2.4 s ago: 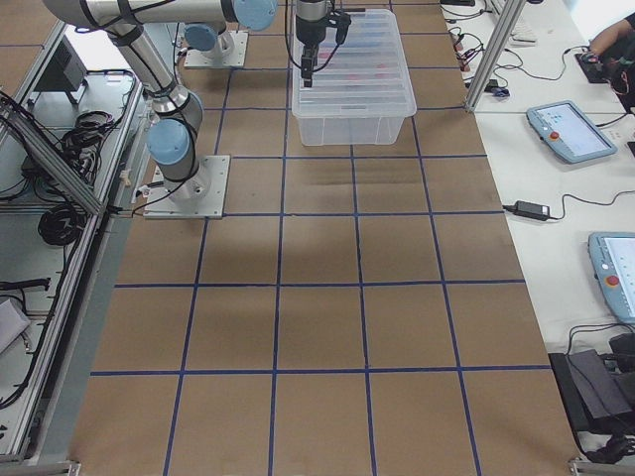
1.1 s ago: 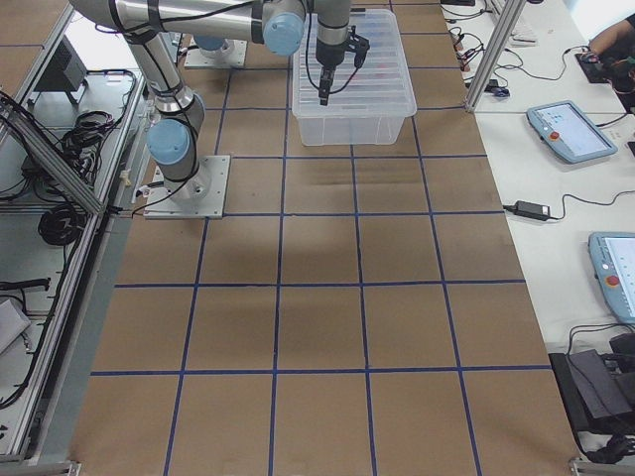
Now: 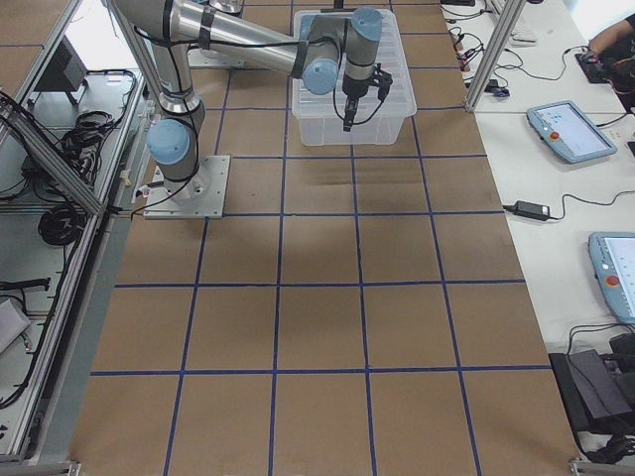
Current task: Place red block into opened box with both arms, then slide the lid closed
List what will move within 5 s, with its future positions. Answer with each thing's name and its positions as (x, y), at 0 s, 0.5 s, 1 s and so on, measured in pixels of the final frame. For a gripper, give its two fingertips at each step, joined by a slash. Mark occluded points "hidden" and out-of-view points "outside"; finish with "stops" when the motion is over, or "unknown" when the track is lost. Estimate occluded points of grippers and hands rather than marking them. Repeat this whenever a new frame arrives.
clear plastic box lid: (350, 61) (351, 65) (351, 68) (352, 75) (352, 85) (352, 91) (351, 96) stops
right gripper: (347, 131)/(347, 124) (349, 136)/(349, 129) (350, 141)/(350, 134) (352, 151)/(353, 144) (353, 163)/(354, 156) (353, 172)/(354, 165) (353, 179)/(354, 171) (353, 178)/(354, 170) (353, 177)/(354, 169) (346, 164)/(347, 157) (340, 155)/(341, 148)

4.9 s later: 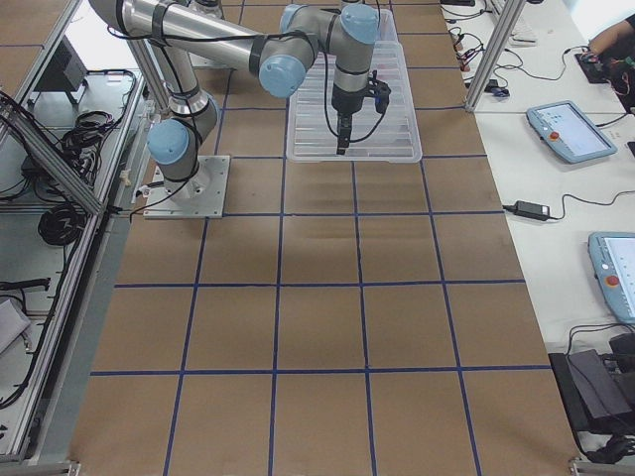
clear plastic box lid: (351, 99) (351, 99) (351, 99) (351, 99) (351, 99) (351, 99) (351, 99) (352, 94) (353, 85) (352, 76) (351, 67)
right gripper: (340, 155)/(341, 148) (340, 155)/(341, 148) (340, 155)/(340, 149) (339, 163)/(340, 156) (337, 178)/(340, 171) (337, 189)/(340, 182) (340, 191)/(342, 184) (344, 184)/(346, 177) (347, 171)/(349, 164) (346, 158)/(348, 151) (345, 145)/(347, 138)

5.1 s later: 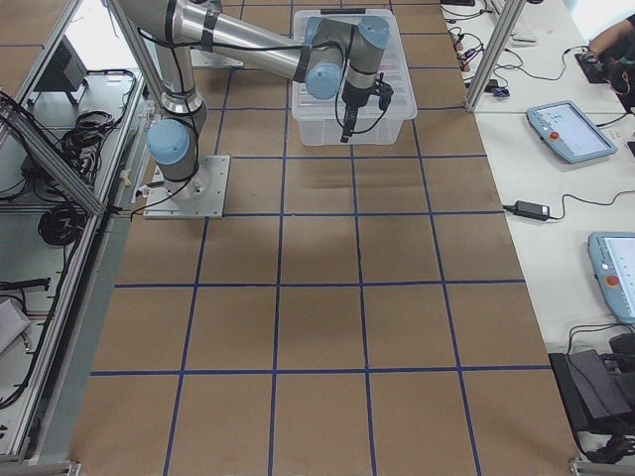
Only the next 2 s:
right gripper: (344, 142)/(346, 135) (339, 127)/(341, 120) (333, 112)/(335, 105) (326, 98)/(328, 91) (319, 87)/(320, 80)

